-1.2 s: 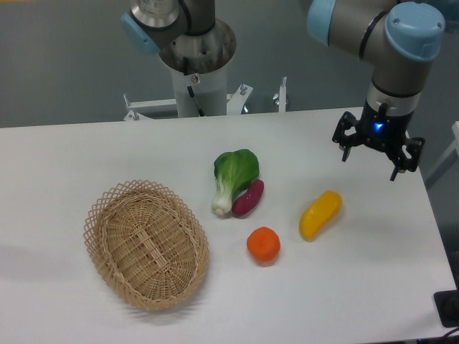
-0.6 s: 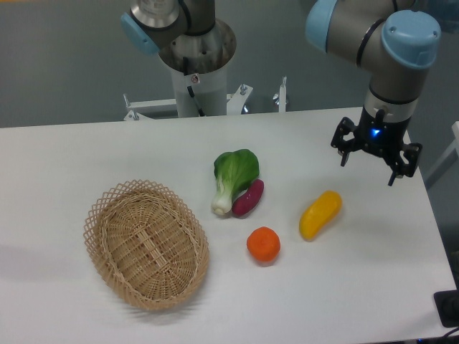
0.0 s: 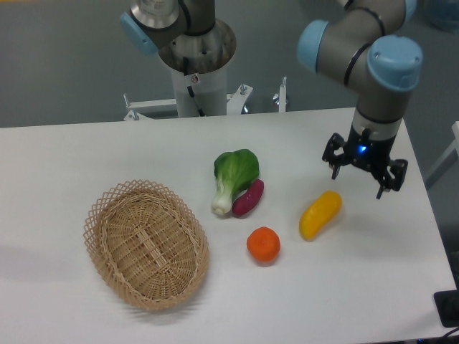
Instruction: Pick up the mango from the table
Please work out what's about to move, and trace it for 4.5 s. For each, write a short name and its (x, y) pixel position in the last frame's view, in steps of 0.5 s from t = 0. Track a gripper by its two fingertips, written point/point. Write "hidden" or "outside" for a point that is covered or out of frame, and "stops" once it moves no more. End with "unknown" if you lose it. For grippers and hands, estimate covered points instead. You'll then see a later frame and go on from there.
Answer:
yellow mango: (320, 214) (320, 214) (320, 214) (320, 214) (320, 214) (320, 215) (321, 217) (321, 221) (308, 228) (290, 231)
gripper: (377, 192)/(336, 174) (357, 212)/(320, 193) (345, 213)/(314, 191) (347, 209)/(316, 188) (339, 214)/(308, 194) (334, 213)/(314, 200) (334, 213)/(317, 203) (340, 217)/(322, 208) (326, 222)/(304, 215) (294, 224)/(270, 219)

